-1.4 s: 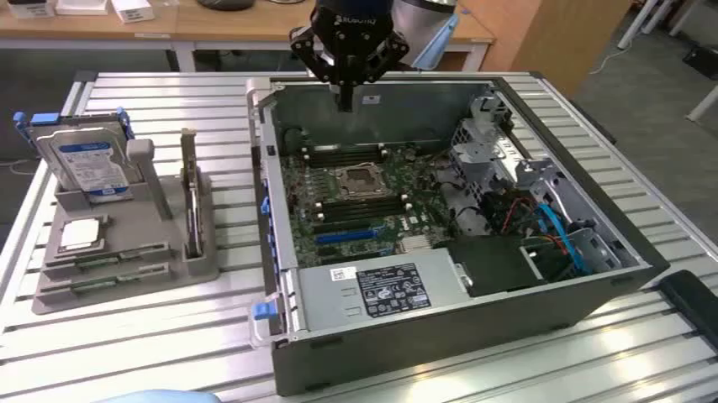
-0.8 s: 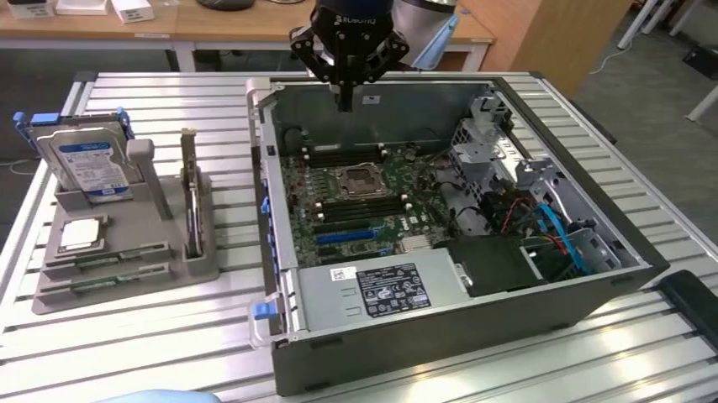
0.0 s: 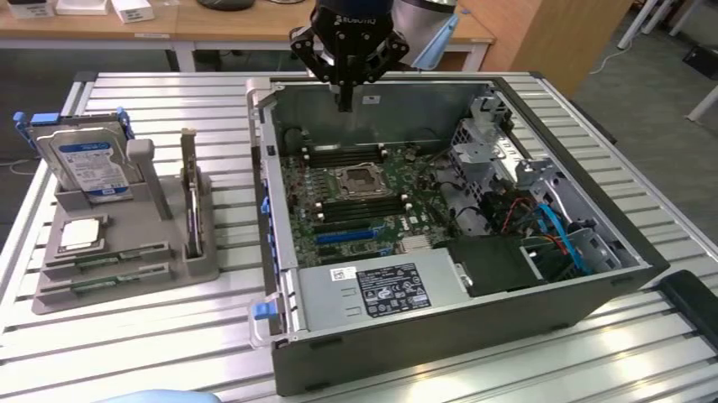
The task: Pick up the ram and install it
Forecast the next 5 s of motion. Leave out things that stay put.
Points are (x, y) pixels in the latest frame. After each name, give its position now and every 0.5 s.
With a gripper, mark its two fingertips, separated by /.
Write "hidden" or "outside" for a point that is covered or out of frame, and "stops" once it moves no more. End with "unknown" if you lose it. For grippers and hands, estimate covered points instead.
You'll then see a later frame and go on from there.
gripper: (343, 107)/(342, 107) (331, 108)/(331, 108) (313, 109)/(313, 109) (294, 110)/(294, 110) (275, 111)/(274, 111) (255, 112)/(255, 112) (235, 114)/(234, 114) (214, 115)/(213, 115) (192, 116)/(192, 116) (170, 117)/(169, 117) (147, 119)/(147, 119)

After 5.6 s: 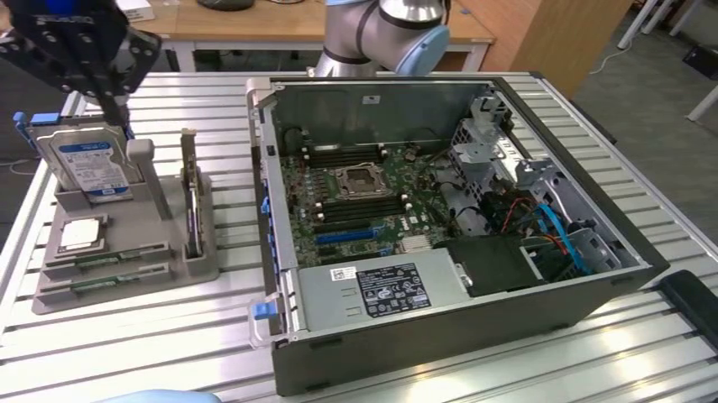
gripper: (119, 121)/(119, 121) (94, 122)/(94, 122) (69, 124)/(69, 124) (43, 125)/(43, 125) (36, 125)/(36, 125) (36, 125)/(36, 125) (36, 125)/(36, 125) (37, 129)/(37, 129) (41, 137)/(41, 137) (45, 145)/(45, 145) (49, 152)/(49, 152)

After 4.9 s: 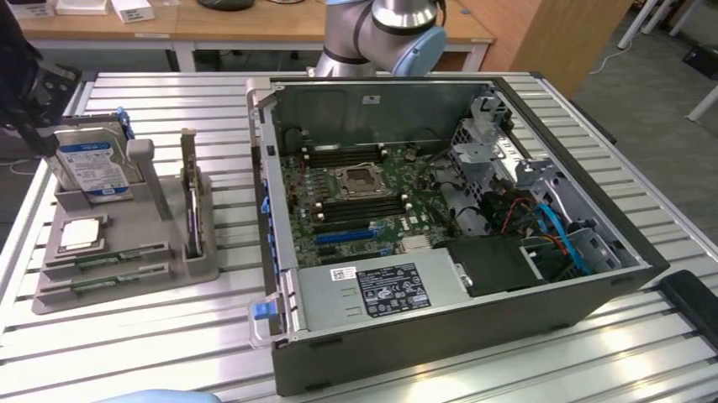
gripper: (48, 151)/(48, 151) (52, 158)/(52, 158) (55, 165)/(55, 165) (59, 171)/(59, 171) (63, 178)/(62, 178) (66, 184)/(66, 184) (69, 190)/(69, 190) (71, 193)/(71, 193) (71, 193)/(71, 193) (78, 193)/(63, 193) (84, 193)/(59, 194)

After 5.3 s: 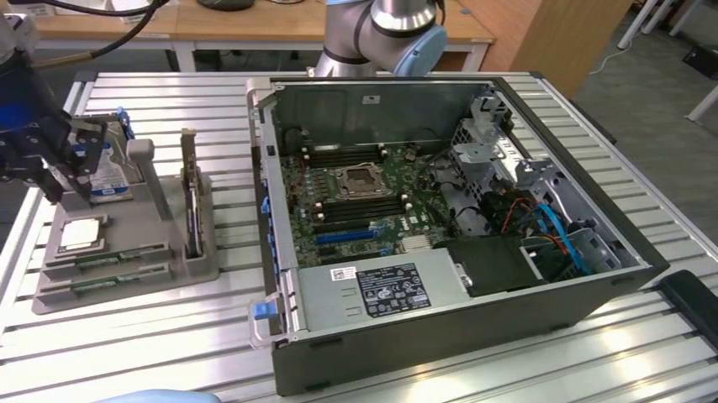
gripper: (85, 194)/(59, 196) (86, 196)/(60, 199) (87, 197)/(61, 202) (86, 197)/(61, 204) (86, 197)/(60, 205) (85, 197)/(60, 206) (84, 197)/(60, 208) stops

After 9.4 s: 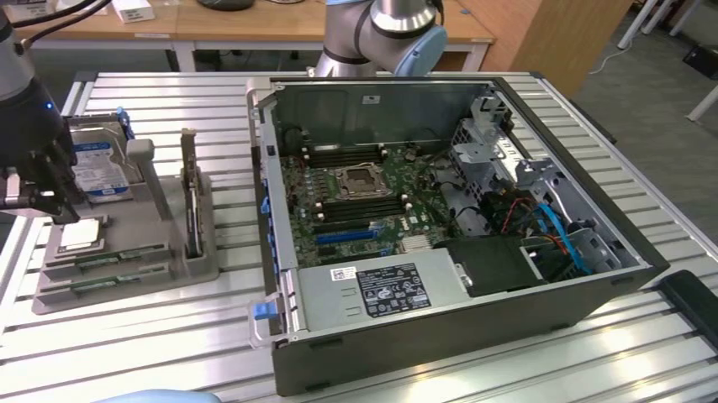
gripper: (73, 204)/(68, 221) (72, 208)/(66, 226) (70, 214)/(65, 232) (68, 221)/(63, 239) (67, 227)/(61, 246) (67, 228)/(61, 246) (70, 231)/(64, 249) (74, 236)/(69, 254) (77, 241)/(72, 260) (77, 248)/(72, 267) (76, 254)/(71, 273)

